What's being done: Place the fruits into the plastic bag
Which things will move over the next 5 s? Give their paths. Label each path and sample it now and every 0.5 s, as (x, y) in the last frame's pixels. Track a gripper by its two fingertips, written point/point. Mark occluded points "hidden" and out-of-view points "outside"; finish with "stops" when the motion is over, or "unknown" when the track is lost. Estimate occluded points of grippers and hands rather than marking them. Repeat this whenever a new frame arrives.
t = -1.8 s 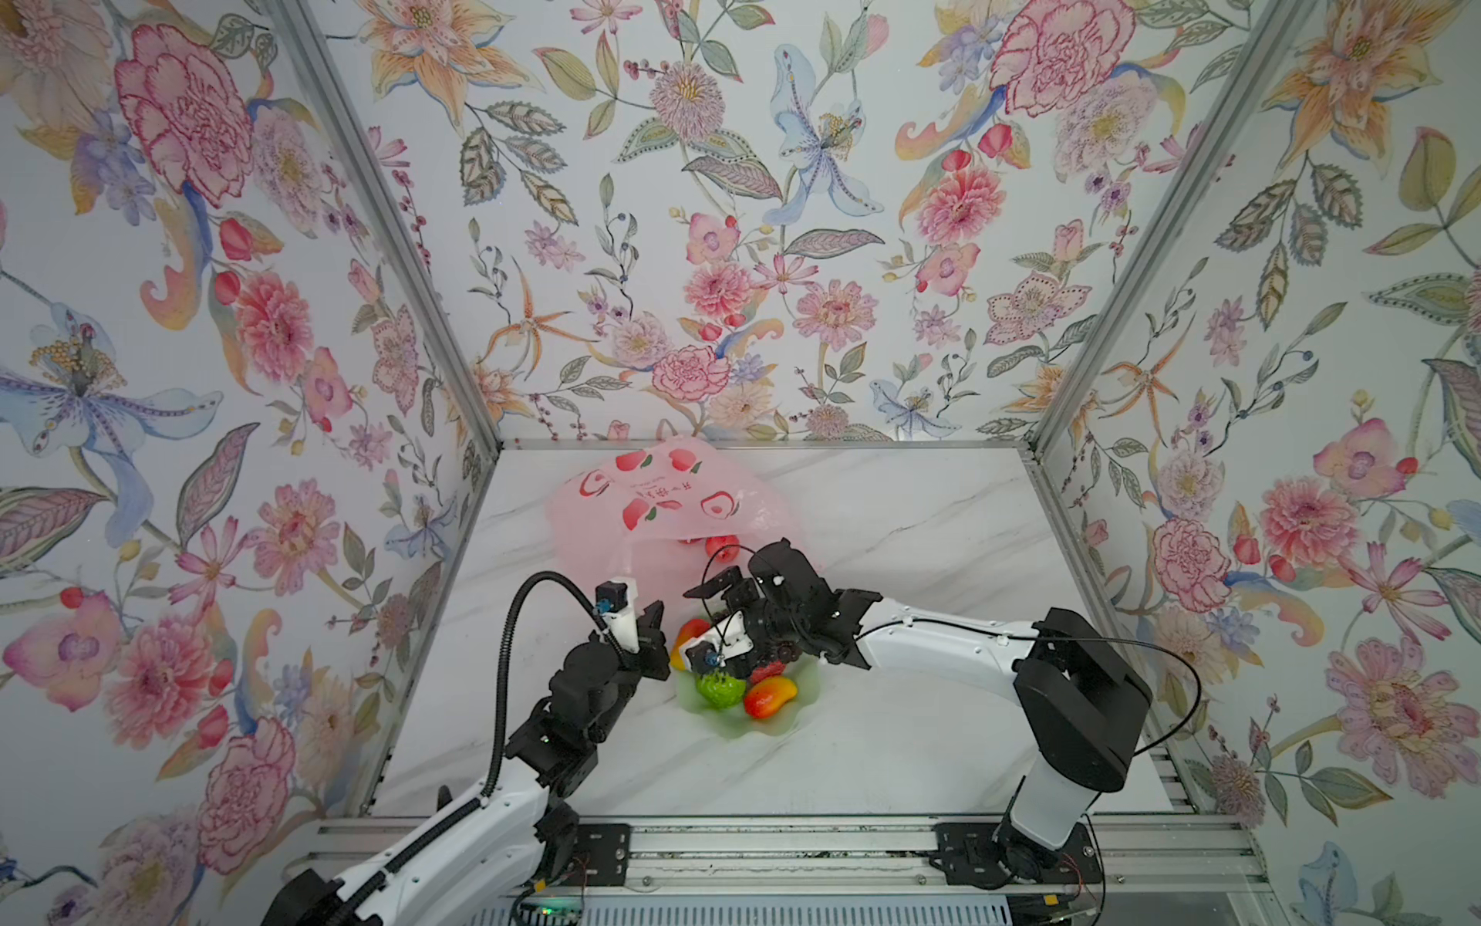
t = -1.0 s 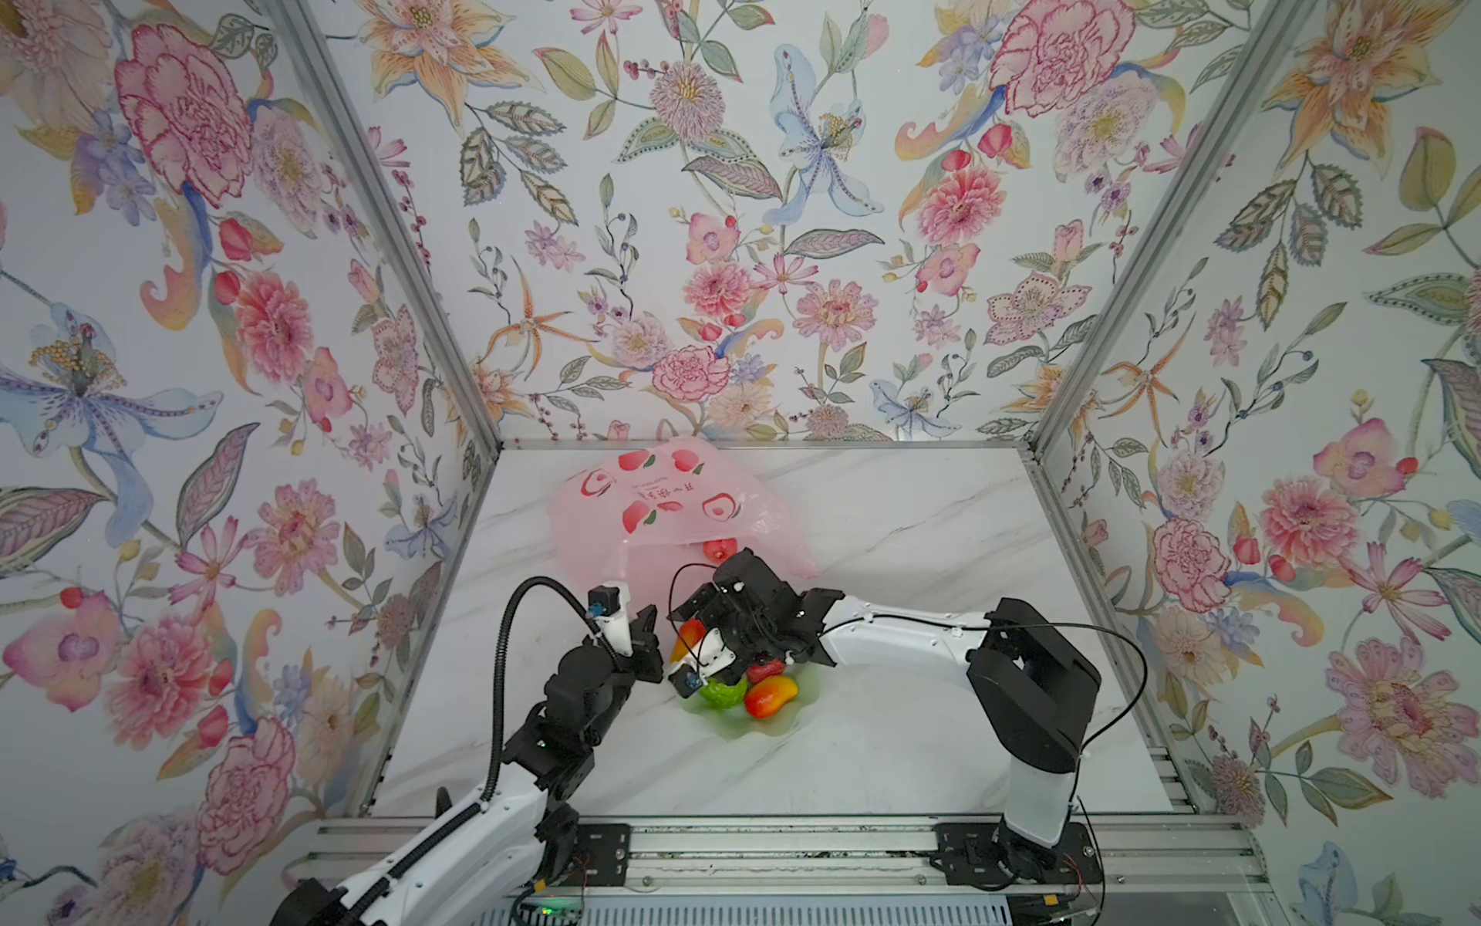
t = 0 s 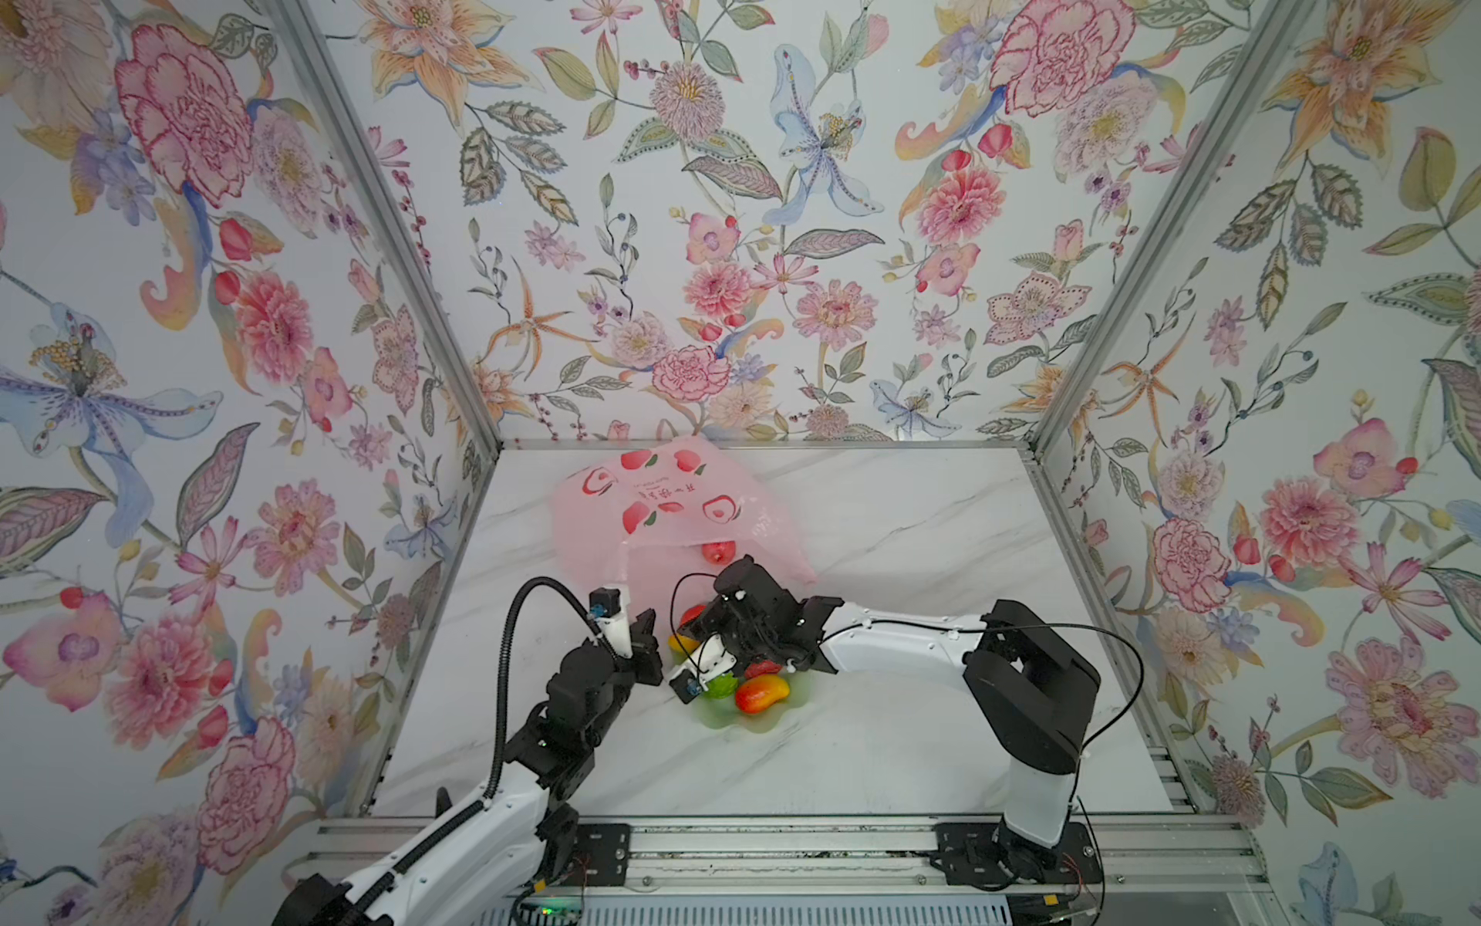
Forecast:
small yellow-orange fruit: (690, 630) (699, 618) (715, 581) (689, 561) hidden hidden hidden hidden hidden hidden hidden
robot's right gripper: (694, 649)/(681, 631) (701, 637)/(693, 616) (708, 595)/(716, 571) (683, 559)/(691, 541) (670, 572)/(679, 556) (653, 532)/(666, 522) (641, 509)/(673, 499) (655, 530)/(694, 516) (675, 588)/(714, 562) (753, 613)/(787, 597) (732, 669)/(777, 654)

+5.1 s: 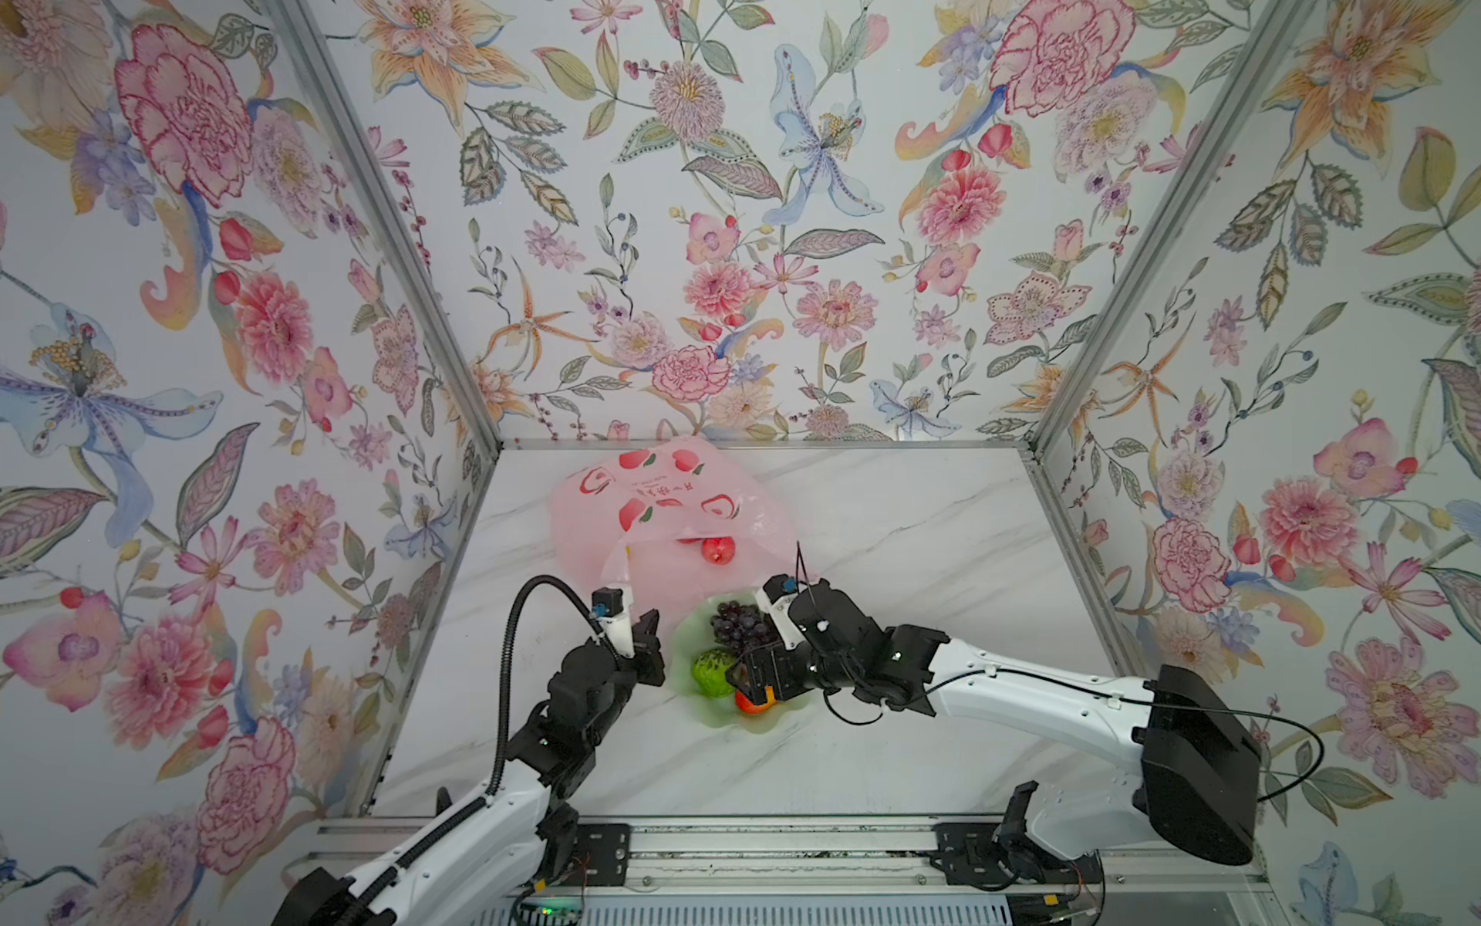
green custard apple: (717, 674) (717, 674) (717, 674) (717, 672) (722, 669) (722, 669) (722, 662) (731, 609) (714, 578) (677, 563) (666, 546)
robot's right gripper: (727, 677)/(772, 662) (699, 695)/(745, 678) (695, 687)/(744, 674) (694, 671)/(742, 667) (700, 669)/(731, 667) (702, 669)/(733, 667) (705, 656)/(733, 657) (722, 618)/(750, 616) (707, 570)/(735, 566) (659, 573)/(685, 571) (656, 541)/(679, 550)

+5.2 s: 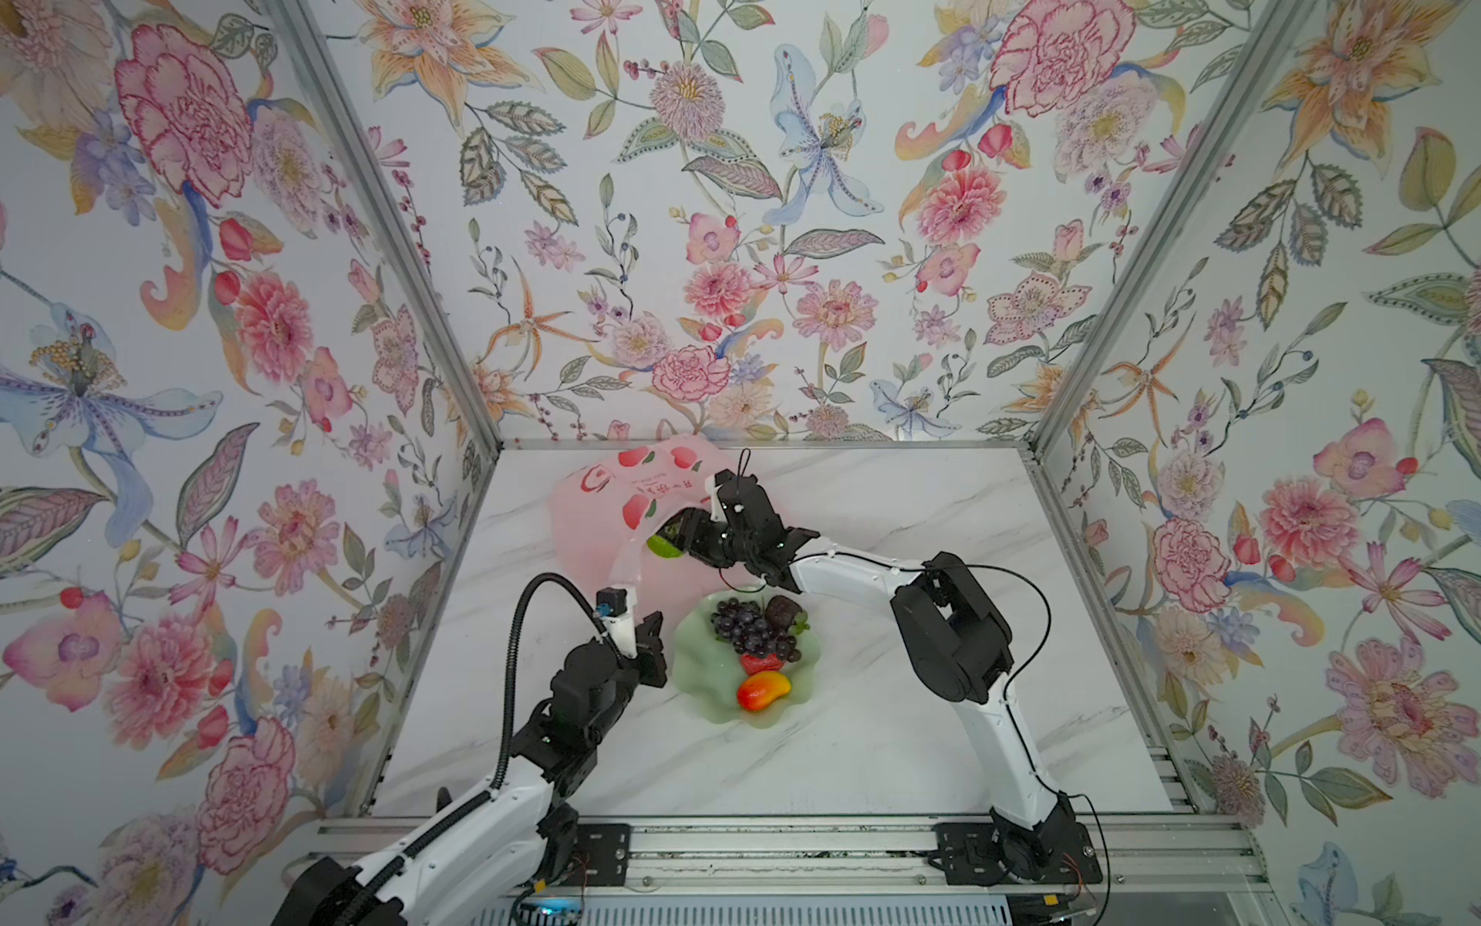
robot's right gripper: (658, 529)/(679, 541) (648, 499)/(676, 525) (651, 507)/(679, 531) (648, 554)/(681, 567) (676, 588)/(718, 571) (729, 600)/(772, 557) (743, 636)/(783, 590) (753, 666)/(797, 624) (740, 658)/(771, 603) (734, 641)/(762, 587) (732, 644)/(758, 591)

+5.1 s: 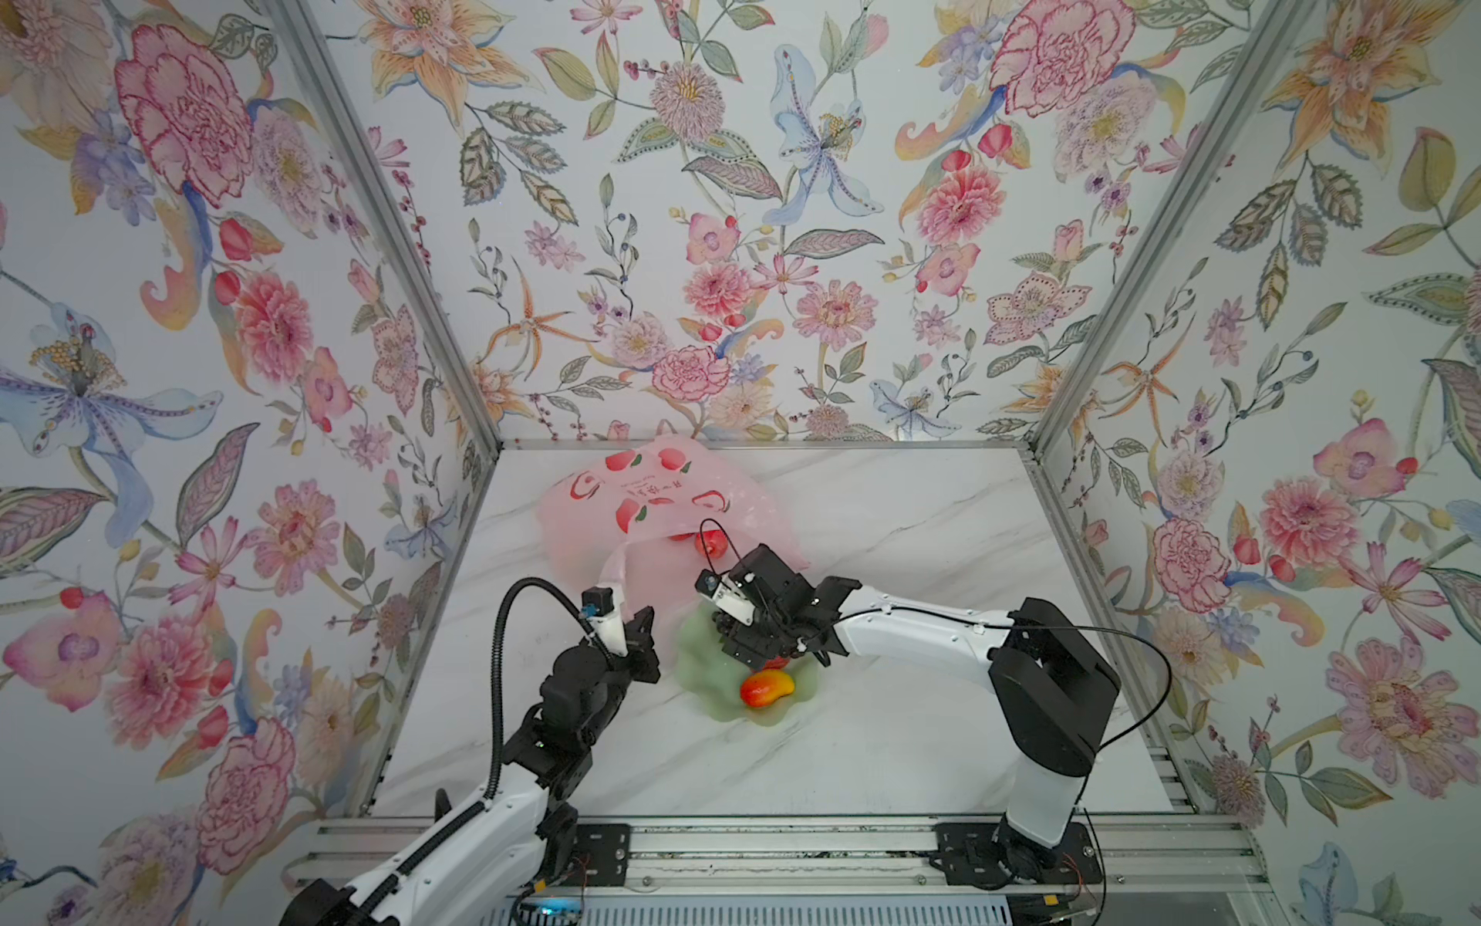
bunch of dark grapes: (750, 625) (752, 623) (752, 623) (756, 622) (759, 619) (763, 573) (747, 551) (715, 559) (684, 554) (672, 561) (671, 573)
robot's right gripper: (732, 643)/(758, 591) (734, 632)/(752, 604) (723, 615)/(761, 576) (732, 641)/(761, 592) (741, 632)/(754, 612) (748, 579)/(759, 571) (734, 559)/(743, 553) (702, 564)/(710, 558) (665, 558)/(673, 552) (652, 566)/(661, 559) (661, 600)/(669, 591)

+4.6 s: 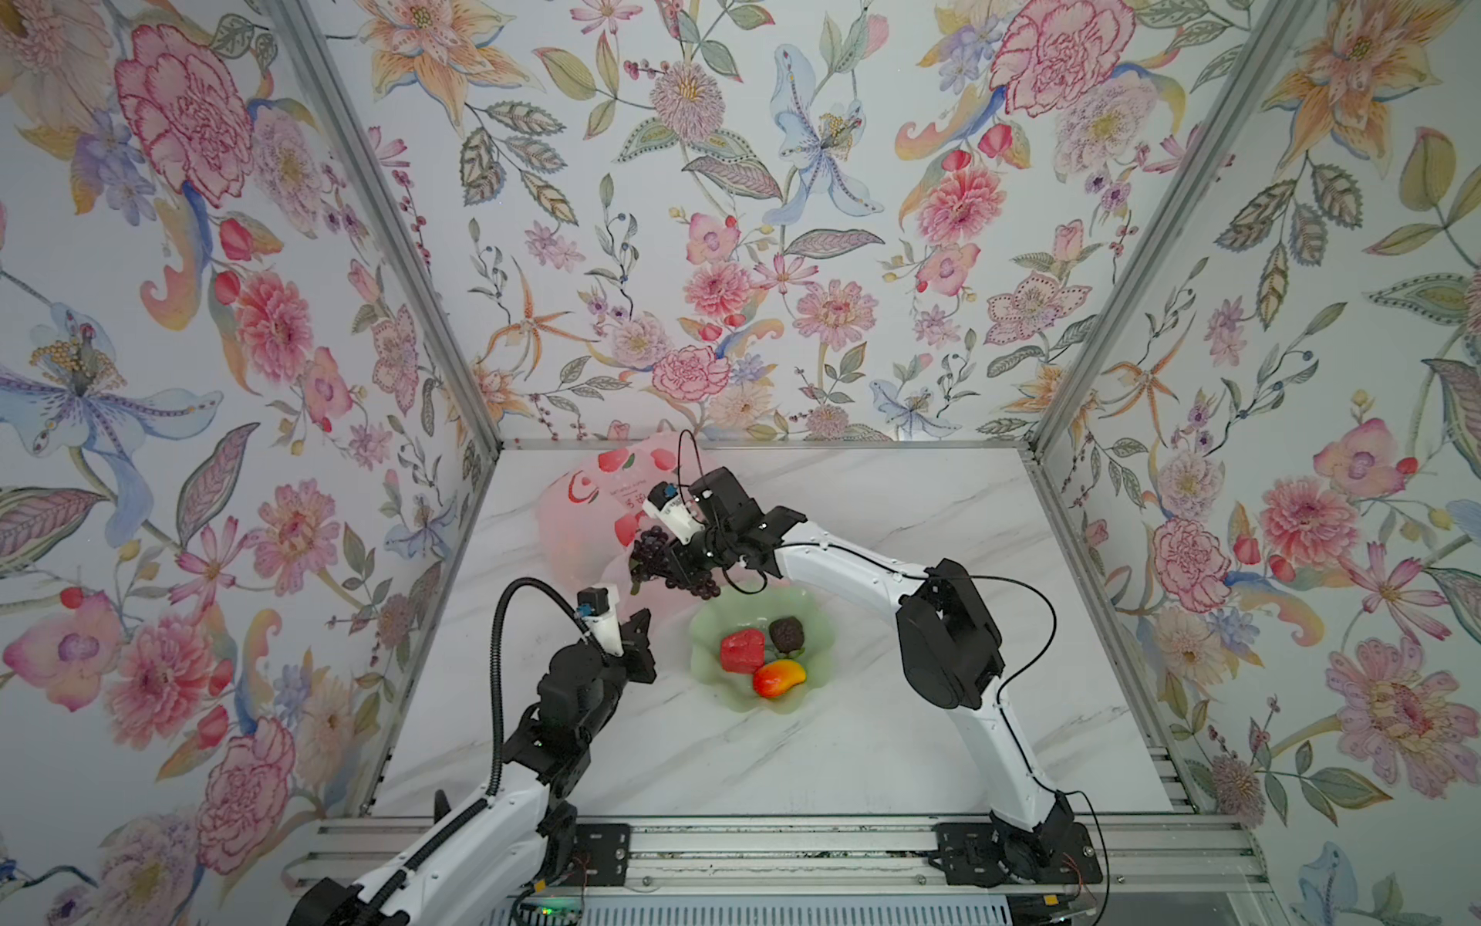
bunch of dark grapes: (671, 563) (671, 574) (679, 538) (675, 532) (672, 530) (658, 558) stops
robot's right gripper: (649, 571)/(659, 563) (661, 593)/(669, 584) (656, 521)/(667, 517) (648, 508)/(659, 509) (645, 501)/(665, 504) (641, 504)/(666, 505) (642, 512)/(667, 513) (641, 534)/(667, 531) (663, 582)/(690, 572) (749, 595)/(784, 581) (789, 631)/(821, 620)

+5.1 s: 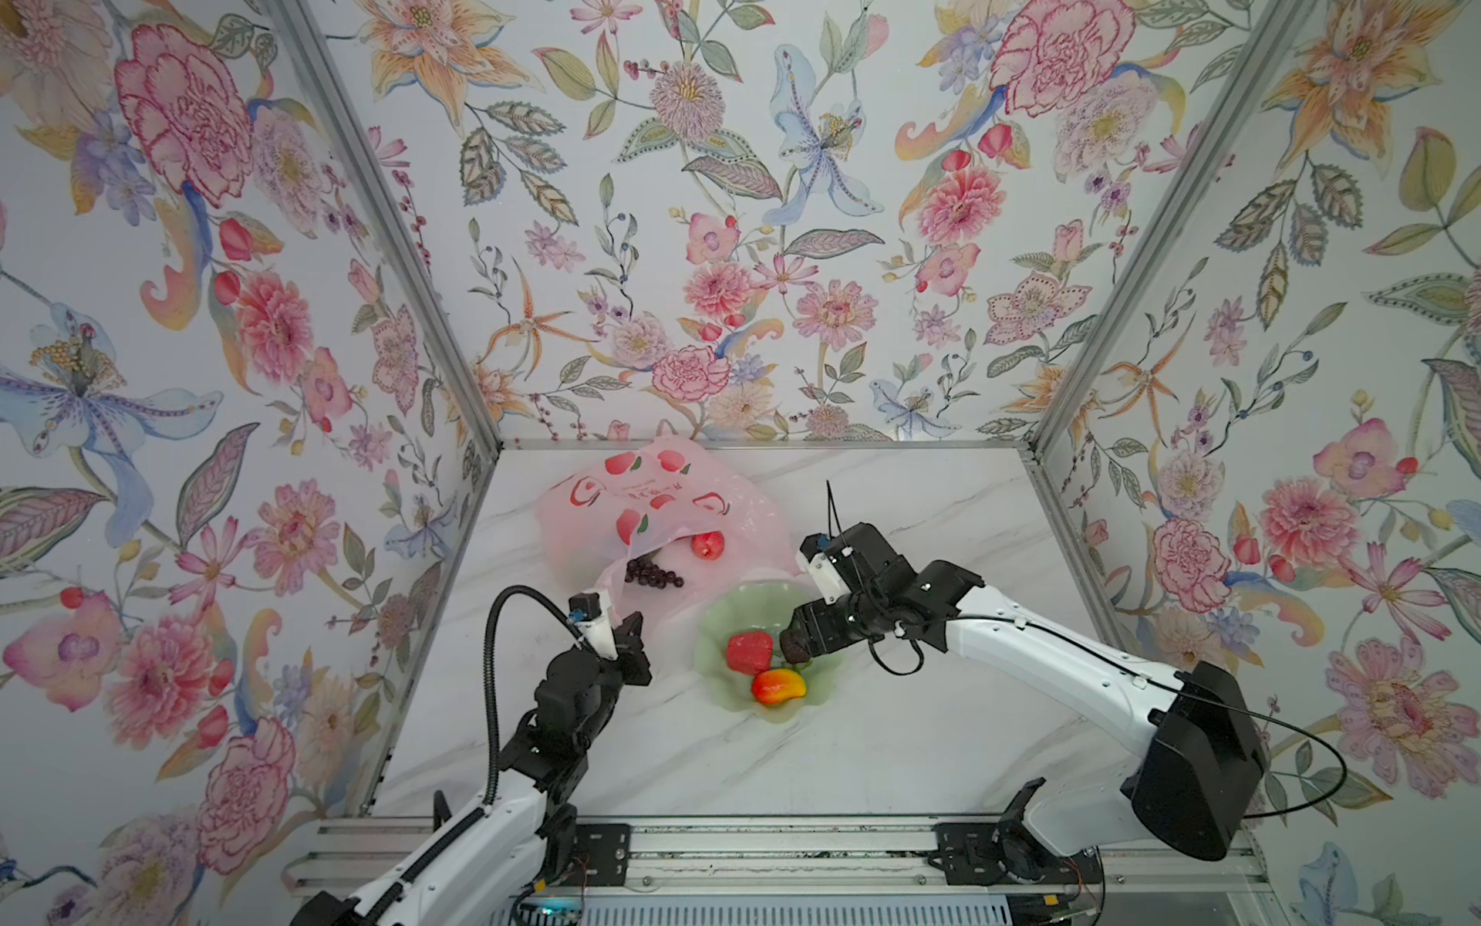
dark mangosteen: (796, 644) (795, 643) (791, 641) (789, 635) (784, 602) (706, 576) (690, 557) (704, 546) stops
robot's right gripper: (788, 637)/(820, 625) (782, 652)/(814, 636) (775, 651)/(806, 634) (778, 646)/(801, 633) (773, 598)/(797, 589) (700, 567)/(716, 570) (646, 523)/(679, 534) (653, 528)/(687, 532) (676, 620)/(718, 569) (770, 615)/(815, 585) (745, 637)/(786, 615)

